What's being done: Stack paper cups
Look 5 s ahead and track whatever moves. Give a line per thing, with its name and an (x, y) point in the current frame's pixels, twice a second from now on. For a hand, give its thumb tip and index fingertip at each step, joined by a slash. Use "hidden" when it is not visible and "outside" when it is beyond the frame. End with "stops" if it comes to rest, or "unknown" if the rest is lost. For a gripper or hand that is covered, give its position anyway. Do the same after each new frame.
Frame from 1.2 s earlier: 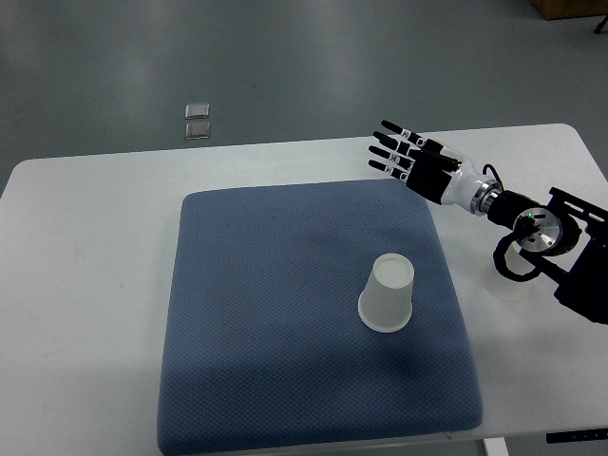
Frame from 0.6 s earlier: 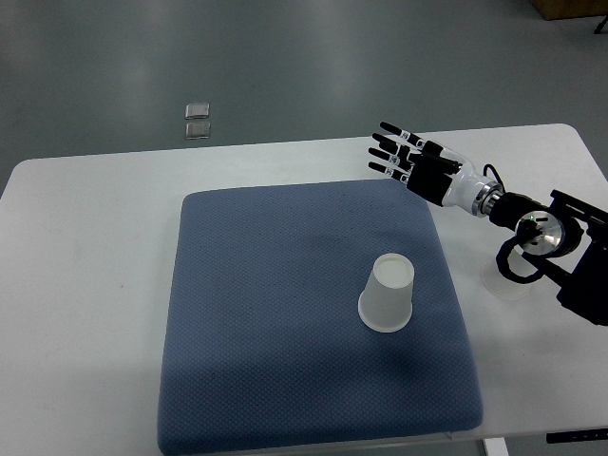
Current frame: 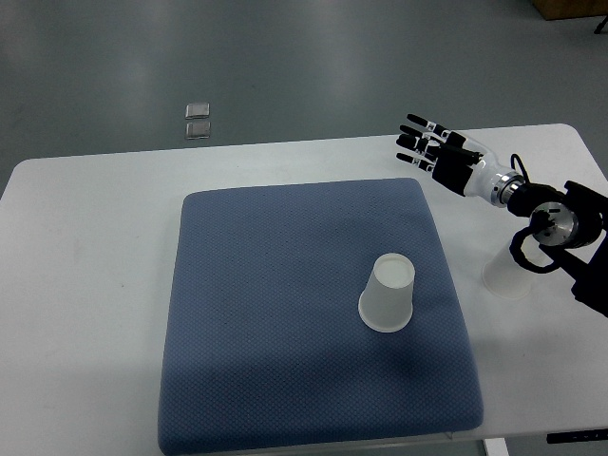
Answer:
white paper cup: (514, 267) (514, 267) (514, 267) (514, 266) (514, 265) (513, 265) (510, 263) (504, 234) (476, 195) (445, 208) (421, 233)
black and white robot hand: (416, 145)/(408, 116) (449, 139)/(446, 95) (485, 176)/(472, 119) (531, 246)/(490, 189) (542, 274)/(495, 225) (530, 274)/(492, 237) (525, 270)/(493, 241) (519, 242)/(488, 214) (497, 203)/(456, 173) (470, 214)/(423, 187) (447, 239)/(398, 213)

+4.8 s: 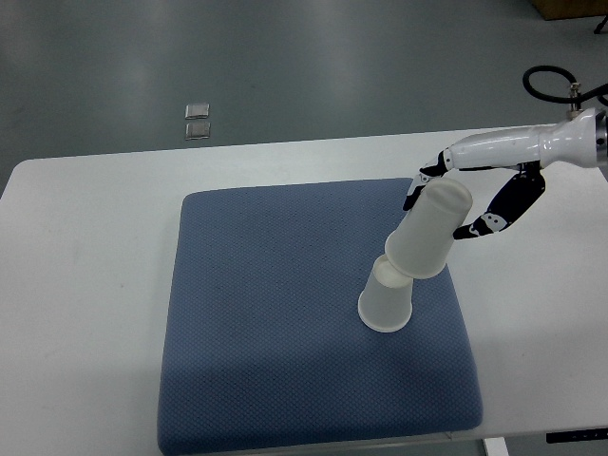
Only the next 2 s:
white paper cup: (427, 229) (413, 239) (402, 255) (393, 274) (387, 290)
black and white robot hand: (453, 235)/(404, 209) (438, 245)/(390, 220) (429, 241)/(380, 205) (426, 228)/(373, 172) (423, 218)/(368, 146)

